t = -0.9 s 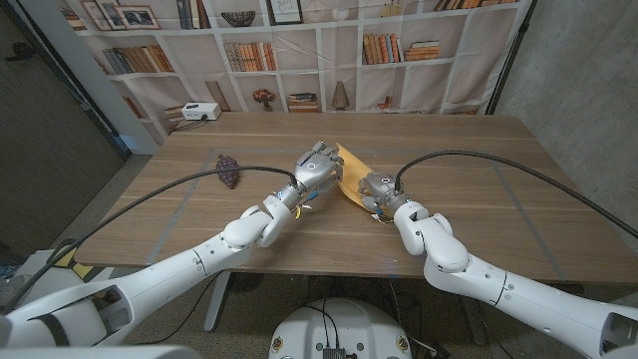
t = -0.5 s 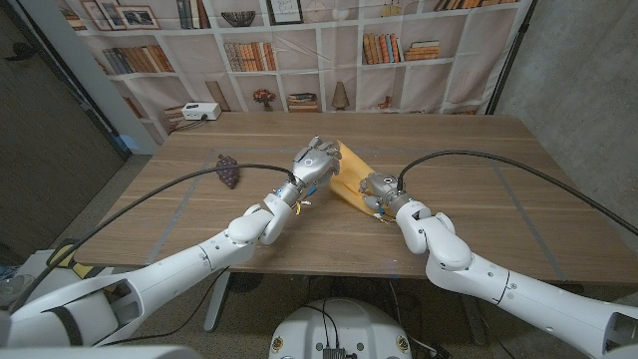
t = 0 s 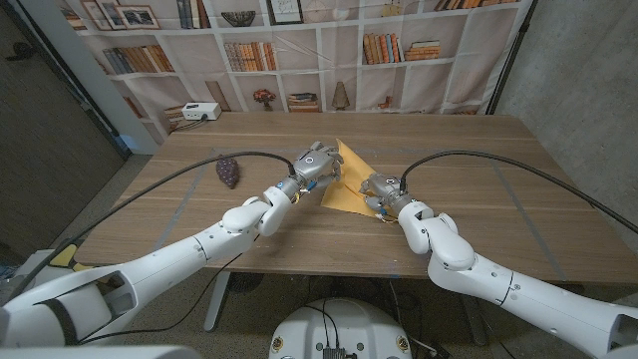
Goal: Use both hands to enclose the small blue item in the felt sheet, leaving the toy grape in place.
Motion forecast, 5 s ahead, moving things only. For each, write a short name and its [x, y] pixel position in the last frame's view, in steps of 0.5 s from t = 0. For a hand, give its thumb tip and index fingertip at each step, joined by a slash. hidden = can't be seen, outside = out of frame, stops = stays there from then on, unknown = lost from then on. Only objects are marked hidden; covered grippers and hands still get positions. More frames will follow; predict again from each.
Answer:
left hand: [339, 176]/[341, 166] [349, 176]/[350, 162] [345, 182]/[350, 170] [341, 189]/[351, 178] [337, 195]/[351, 185] [338, 190]/[350, 182] [340, 185]/[349, 178] [342, 184]/[352, 177] [344, 183]/[355, 177] stops

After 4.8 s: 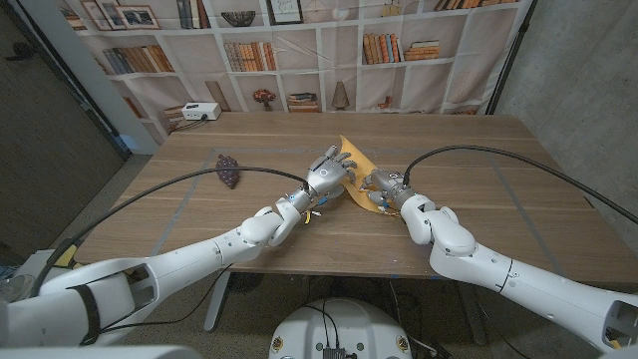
yellow felt sheet: [370, 183] [372, 183] [374, 183] [376, 182] [380, 185] [384, 188] [385, 188] [384, 188] [383, 187] stops
left hand: [346, 181]/[354, 179] [349, 177]/[357, 176] [353, 174]/[360, 172] [356, 171]/[363, 168] [361, 173]/[366, 171] [361, 174]/[366, 170] [360, 173]/[364, 167] [358, 171]/[361, 164] [356, 167]/[358, 161] [357, 162]/[357, 151] [353, 149]/[348, 129]
right hand: [367, 193]/[361, 187] [370, 193]/[365, 186] [373, 193]/[368, 185] [376, 193]/[372, 184] [377, 194]/[374, 186] [378, 188]/[376, 184] [387, 177]/[379, 168] [398, 158]/[389, 143] [408, 145]/[401, 128] [416, 140]/[410, 121] [421, 140]/[416, 121]

